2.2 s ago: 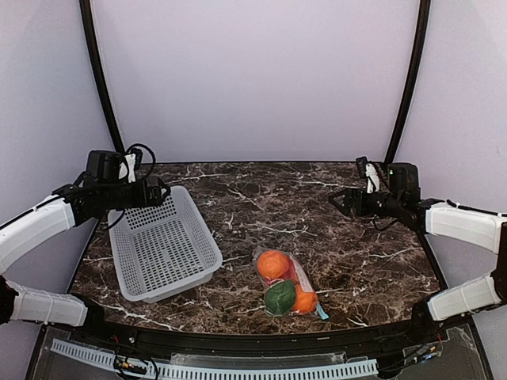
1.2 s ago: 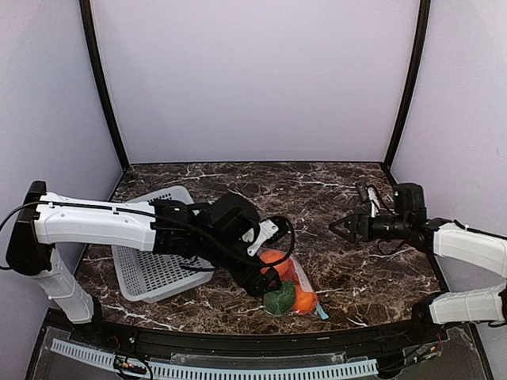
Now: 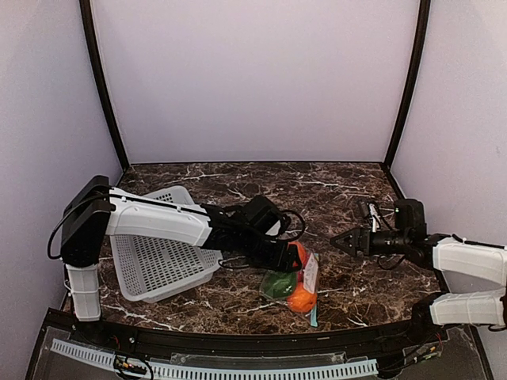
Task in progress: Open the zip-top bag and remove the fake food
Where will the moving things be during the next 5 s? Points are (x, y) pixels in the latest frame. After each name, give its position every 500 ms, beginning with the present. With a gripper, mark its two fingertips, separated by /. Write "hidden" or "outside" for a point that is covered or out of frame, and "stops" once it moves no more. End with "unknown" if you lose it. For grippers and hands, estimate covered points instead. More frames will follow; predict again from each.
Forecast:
clear zip-top bag of fake fruit: (293, 280) (295, 268) (292, 228) (293, 195) (295, 194) (294, 194) (292, 192) (298, 202) (306, 225) (290, 235) (281, 249)
red-yellow fake mango: hidden (317, 263) (316, 217) (318, 181) (320, 179) (318, 180) (313, 177) (308, 184) (306, 208) (285, 224) (273, 240)
robot's left gripper: (278, 266)/(301, 268) (291, 269)/(303, 269) (281, 210)/(289, 208) (280, 184)/(287, 183) (281, 184)/(286, 183) (280, 186)/(285, 184) (277, 185)/(285, 183) (247, 188)/(262, 189) (231, 174)/(246, 195) (241, 187)/(246, 217) (248, 206)/(246, 234)
robot's right gripper: (331, 242)/(345, 241) (336, 233)/(348, 235) (344, 221)/(348, 221) (336, 219)/(333, 217) (328, 211)/(325, 211) (322, 209)/(320, 209) (318, 208)/(318, 208) (322, 201)/(322, 201) (314, 223)/(314, 223) (297, 238)/(297, 237) (291, 251)/(291, 250)

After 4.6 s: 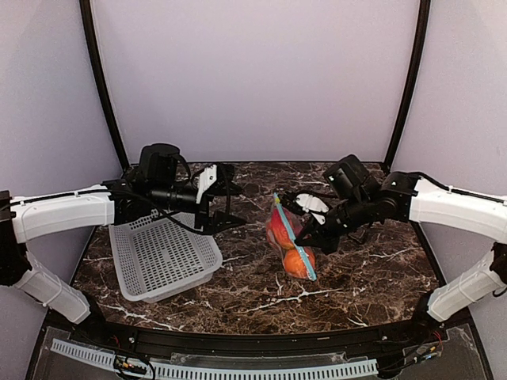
clear zip-top bag of fake fruit: (291, 240) (277, 252) (279, 254) (279, 255) (281, 256) (274, 256) (268, 253) (268, 251) (269, 255) stops
red-yellow fake mango: (283, 230) (269, 244) (270, 247) (271, 248) (272, 247) (269, 247) (268, 244) (269, 241) (270, 245) stops
robot's left gripper: (243, 193)/(245, 222) (249, 210)/(246, 236) (249, 210)/(248, 237) (252, 219)/(251, 235) (254, 226)/(253, 229) (255, 224)/(255, 224) (261, 225)/(261, 225) (264, 214)/(264, 214) (264, 219)/(264, 219) stops
robot's right gripper: (296, 243)/(297, 242) (291, 251)/(291, 250) (294, 251)/(294, 250) (297, 249)/(297, 248) (299, 250)/(299, 246) (285, 235)/(294, 213) (262, 228)/(270, 206) (265, 231)/(272, 215) (265, 219)/(271, 206) (262, 220)/(269, 207) (263, 219)/(265, 216)

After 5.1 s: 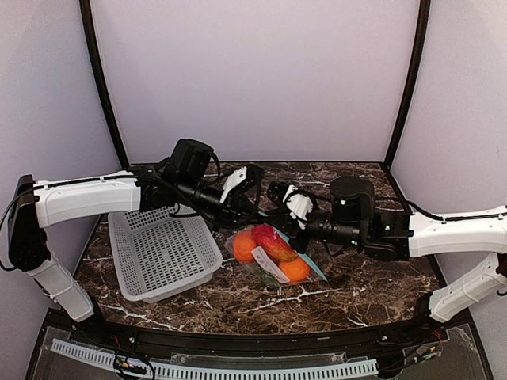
clear zip-top bag of fake fruit: (273, 253) (276, 253) (273, 243) (268, 236) (264, 232) (247, 226) (267, 240) (257, 251) (267, 256) (273, 257) (272, 257)
red-yellow fake mango: (274, 244) (274, 243) (271, 233) (265, 225) (261, 220) (248, 218) (264, 232) (259, 244) (266, 249) stops
robot's left gripper: (264, 221)/(264, 221) (259, 220)/(259, 221) (255, 210)/(255, 211) (247, 201)/(247, 201) (241, 195)/(241, 195) (242, 193)/(242, 193) (251, 206)/(251, 207) (255, 217)/(255, 218) (259, 223)/(259, 223) stops
robot's right gripper: (264, 219)/(265, 216) (271, 225)/(272, 222) (287, 230)/(288, 227) (300, 239)/(301, 237) (311, 247)/(312, 245) (305, 262)/(314, 249) (280, 245)/(291, 229) (273, 241)/(279, 231) (270, 243)/(276, 234) (271, 241)/(275, 235) (275, 236)/(279, 230)

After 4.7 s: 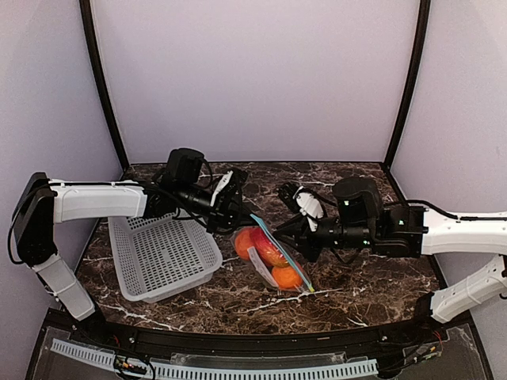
red-yellow fake mango: (269, 248) (269, 248) (270, 248) (271, 245) (271, 246) (268, 247) (266, 257) (264, 266) (257, 261) (255, 265) hidden
robot's left gripper: (259, 222)/(259, 223) (259, 223)/(259, 223) (259, 223)/(259, 223) (259, 223)/(259, 223) (259, 222)/(258, 223) (254, 210)/(253, 223) (228, 204)/(229, 226) (228, 220)/(227, 240) (250, 225)/(247, 242) (258, 238)/(253, 252) (257, 251)/(247, 269)
robot's right gripper: (274, 235)/(278, 230) (275, 238)/(280, 230) (273, 240)/(276, 235) (280, 238)/(283, 234) (286, 244)/(287, 243) (289, 237)/(290, 236) (280, 236)/(281, 235) (279, 234)/(279, 234) (270, 229)/(271, 229) (266, 230)/(267, 230) (265, 231)/(266, 231)

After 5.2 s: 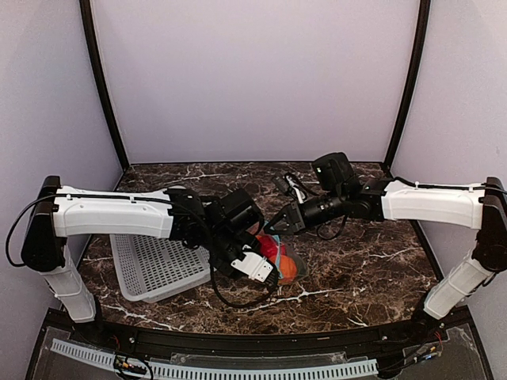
clear zip-top bag of fake fruit: (273, 255) (272, 259) (273, 267) (273, 268) (274, 265) (275, 261) (276, 261) (276, 250) (277, 238) (279, 234) (279, 233)
red-yellow fake mango: hidden hidden hidden hidden hidden hidden (263, 241) (209, 211) (167, 222) (166, 229) (169, 229)
robot's left gripper: (256, 255)/(244, 274) (259, 258)/(246, 276) (255, 264)/(243, 281) (254, 268)/(244, 280) (256, 262)/(247, 274) (262, 252)/(257, 266) (266, 236)/(264, 252) (206, 200)/(214, 210) (159, 217)/(170, 216) (156, 229)/(170, 226) (161, 194)/(184, 196)
robot's right gripper: (265, 231)/(265, 231) (267, 239)/(268, 239) (267, 254)/(267, 254) (267, 256)/(267, 256) (269, 257)/(270, 257) (273, 253)/(274, 253) (276, 247)/(277, 247) (278, 239)/(279, 239) (280, 226)/(281, 226) (284, 220)/(284, 221) (280, 218)/(281, 218)

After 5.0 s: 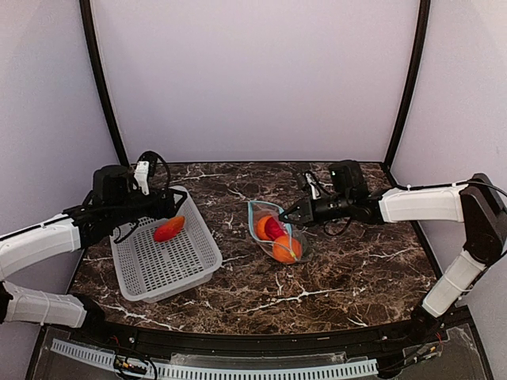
clear zip-top bag of fake fruit: (279, 233) (278, 234) (279, 234) (281, 235) (284, 235) (284, 240) (285, 242) (287, 242) (288, 241) (292, 241) (302, 238)
robot's left gripper: (165, 193)/(187, 196) (237, 210)/(251, 223) (266, 217)/(278, 229) (268, 221)/(283, 234) (269, 229)/(283, 245) (275, 234)/(288, 252) (267, 239)/(282, 257) (260, 227)/(278, 241) (266, 223)/(284, 240) (262, 224)/(281, 242) (285, 213)/(304, 232)
robot's right gripper: (280, 218)/(281, 218) (278, 218)/(278, 218) (276, 217)/(276, 217) (275, 216)/(275, 216) (273, 218)/(273, 219) (273, 224)/(274, 224) (282, 243)/(282, 243) (273, 233)/(273, 233) (275, 234)/(275, 234) (281, 230)/(281, 230) (295, 219)/(295, 219)

